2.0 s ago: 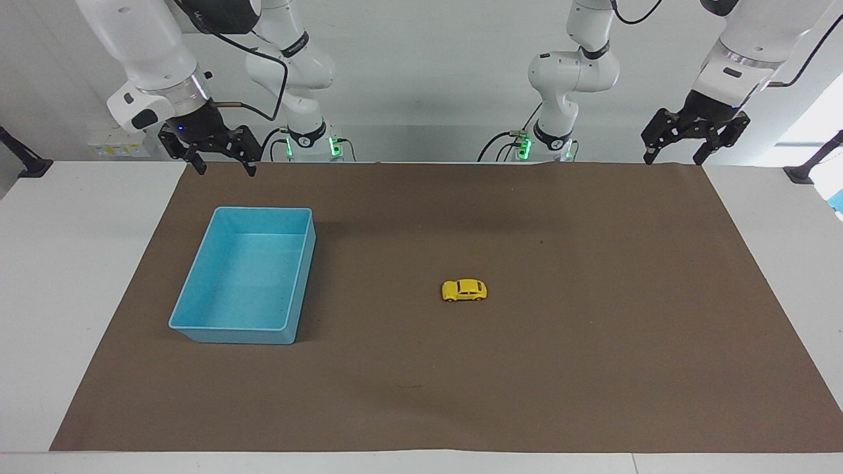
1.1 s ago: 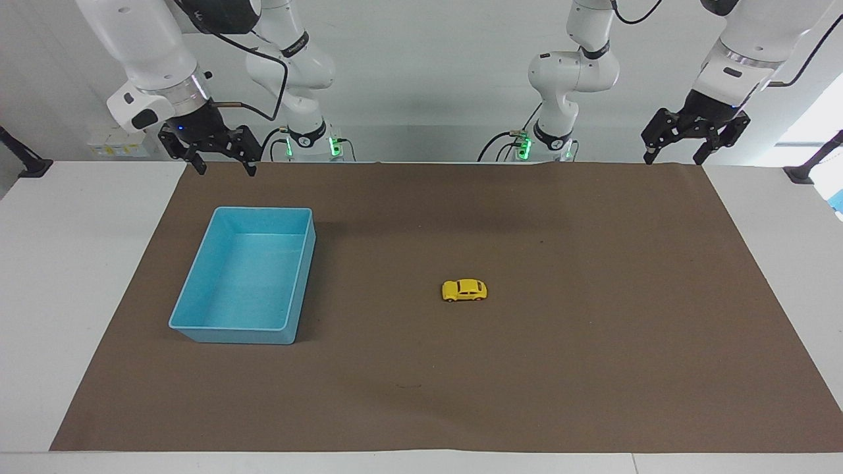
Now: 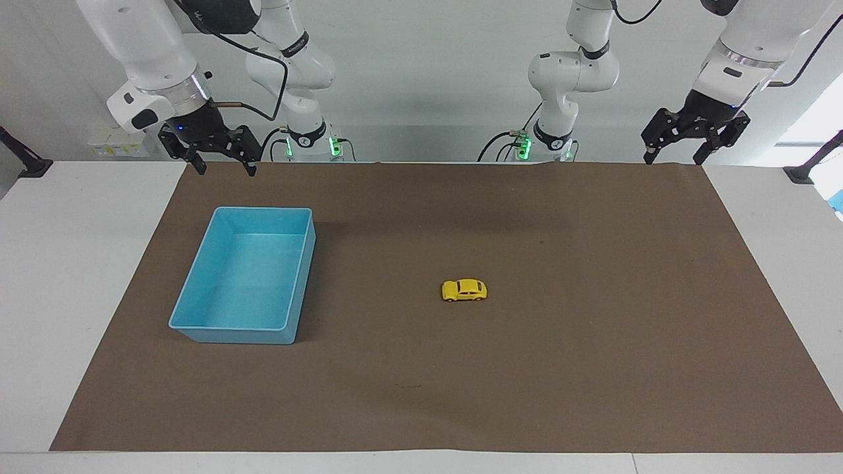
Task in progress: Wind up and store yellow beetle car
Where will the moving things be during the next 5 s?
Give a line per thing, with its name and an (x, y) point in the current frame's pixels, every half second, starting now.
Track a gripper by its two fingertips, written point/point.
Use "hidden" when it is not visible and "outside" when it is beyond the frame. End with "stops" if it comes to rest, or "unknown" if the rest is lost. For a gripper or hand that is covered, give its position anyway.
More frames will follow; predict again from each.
robot's left gripper: (651, 160)/(698, 160) (651, 160)/(698, 160) (652, 160)/(698, 160) (652, 160)/(698, 160) (650, 164)/(694, 162) (646, 175)/(686, 167) (649, 201)/(672, 180) (650, 218)/(660, 191) (631, 244)/(628, 211) (593, 266)/(585, 231) (546, 296)/(537, 261)

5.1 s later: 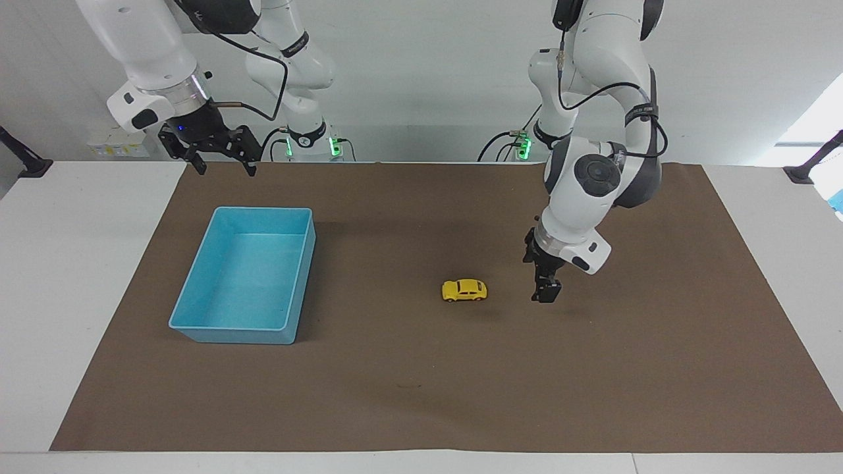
yellow beetle toy car: (464, 290) (464, 290) (464, 290) (464, 290) (464, 291) (465, 291) (476, 292) (501, 294) (517, 294) (518, 294) (471, 294)
robot's left gripper: (539, 298)/(530, 264) (495, 304)/(486, 271) (477, 310)/(469, 277) (475, 308)/(467, 276) (470, 299)/(467, 284) (470, 299)/(468, 284) (482, 300)/(480, 284) (507, 301)/(503, 286) (528, 301)/(524, 286) (530, 301)/(526, 286) (552, 313)/(541, 280)

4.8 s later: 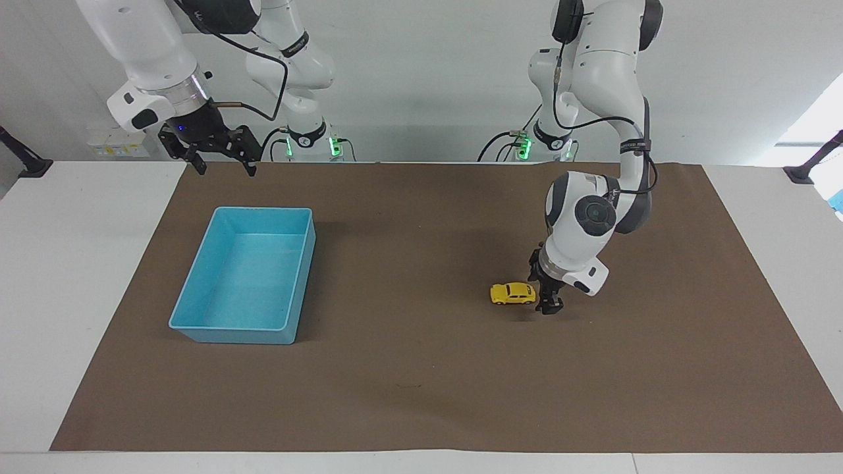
yellow beetle toy car: (512, 294) (405, 296) (343, 298) (330, 299) stops
robot's left gripper: (541, 309)/(534, 283) (553, 313)/(542, 279) (553, 313)/(542, 279) (555, 314)/(543, 280) (572, 316)/(559, 281) (589, 313)/(581, 278) (616, 290)/(622, 260) (622, 279)/(644, 257) (617, 264)/(652, 251) (627, 243)/(668, 237) (634, 217)/(678, 215)
robot's right gripper: (205, 170)/(251, 172) (205, 170)/(251, 172) (205, 170)/(251, 172) (205, 170)/(251, 172) (205, 170)/(251, 172) (204, 172)/(251, 174) (234, 168)/(277, 176) (263, 163)/(298, 182) (278, 177)/(300, 204) (301, 200)/(309, 233) (314, 228)/(316, 262)

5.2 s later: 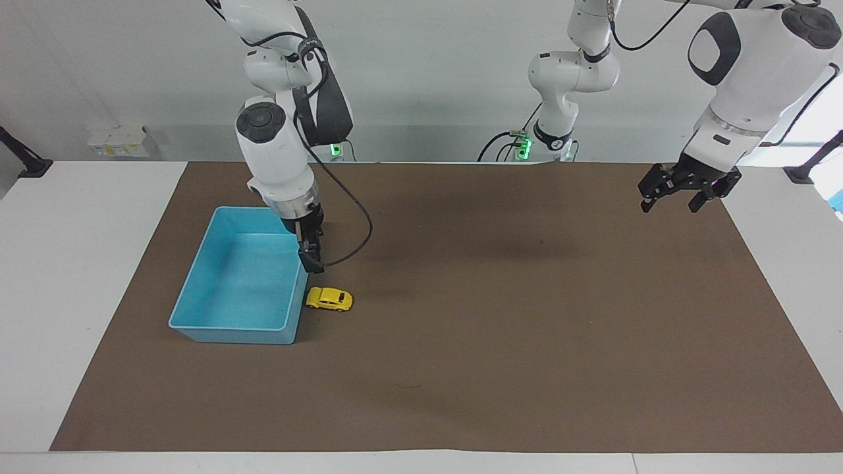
yellow beetle toy car: (329, 299) (329, 299) (329, 299) (330, 299) (331, 297) (334, 288) (331, 271) (321, 256) (291, 257) (257, 260) (248, 257)
robot's left gripper: (648, 209)/(692, 208) (660, 192)/(706, 192) (663, 184)/(710, 184) (657, 179)/(703, 180) stops
robot's right gripper: (318, 236)/(318, 270) (326, 257)/(326, 290) (330, 273)/(328, 306) (330, 280)/(327, 312) (332, 291)/(331, 307) (334, 284)/(334, 300) (332, 264)/(334, 280) (321, 247)/(327, 262) (287, 248)/(300, 259) (252, 251)/(268, 258) (245, 248)/(263, 252)

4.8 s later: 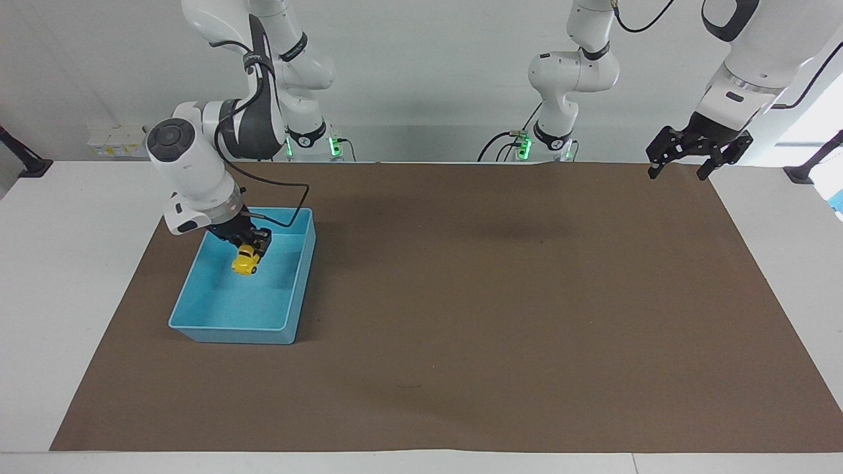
yellow beetle toy car: (246, 258) (252, 254) (254, 261) (257, 266) (261, 269) stops
robot's right gripper: (244, 248)/(261, 253) (247, 247)/(265, 249) (246, 254)/(263, 256) (253, 260)/(270, 261) (251, 264)/(272, 265) (240, 261)/(274, 263) (239, 247)/(277, 249) (233, 228)/(274, 230) (219, 193)/(263, 195) (212, 164)/(258, 166) (212, 165)/(258, 167)

